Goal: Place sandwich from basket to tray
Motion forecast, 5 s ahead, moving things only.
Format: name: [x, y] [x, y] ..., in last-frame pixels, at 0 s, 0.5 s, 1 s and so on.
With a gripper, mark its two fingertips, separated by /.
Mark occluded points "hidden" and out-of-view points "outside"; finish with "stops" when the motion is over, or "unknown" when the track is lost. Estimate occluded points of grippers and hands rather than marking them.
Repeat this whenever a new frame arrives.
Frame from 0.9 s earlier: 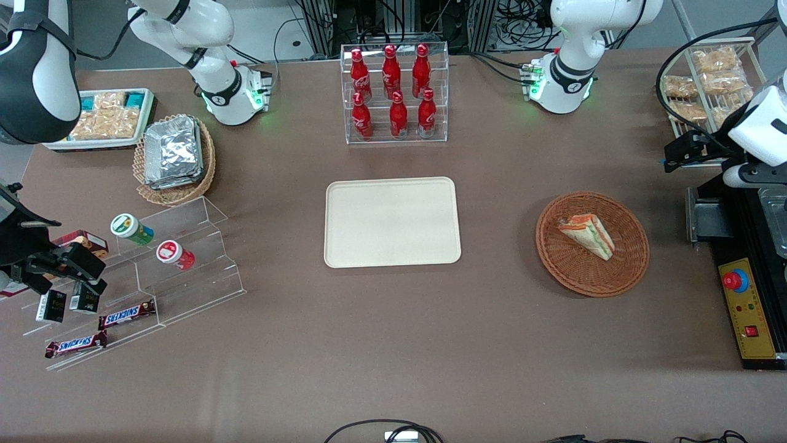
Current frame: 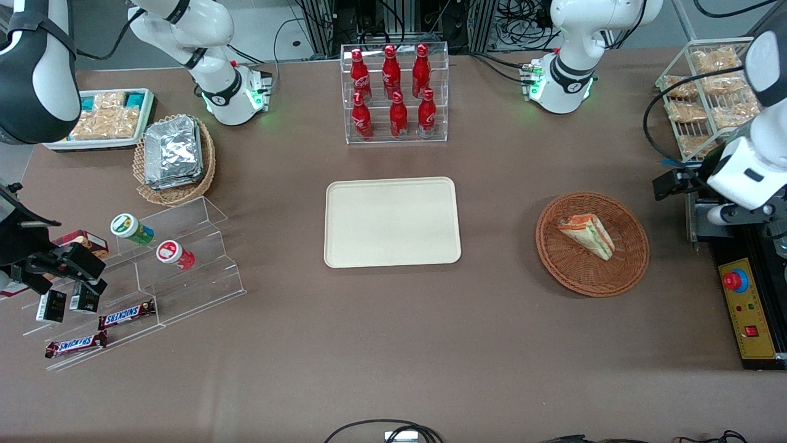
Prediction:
wrapped triangular sandwich: [588, 235] [588, 235] [588, 235] [588, 235] [588, 235] [588, 235] [589, 236] [593, 234] [575, 232] [522, 228] [473, 220]
gripper: [659, 196]/[708, 191] [626, 223]/[663, 208] [607, 230]/[636, 209] [592, 238]/[615, 215] [579, 241]/[601, 218] [577, 238]/[593, 220] [582, 234]/[588, 226] [592, 228]/[597, 224] [571, 222]/[576, 220] [515, 210]/[522, 209] [469, 196]/[476, 197]

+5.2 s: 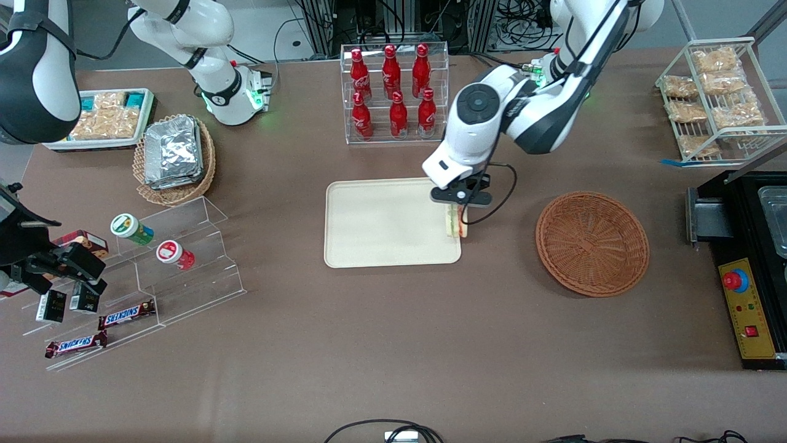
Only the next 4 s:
wrapped triangular sandwich: [456, 217] [447, 216] [438, 215] [428, 214] stops
gripper: [454, 194]/[461, 195] [430, 200]/[437, 201] [422, 203]/[431, 204] [412, 206]/[441, 207] [420, 228]/[454, 223] [483, 255]/[520, 239] [550, 253]/[589, 234] [594, 235]/[638, 219] [654, 200]/[703, 189]

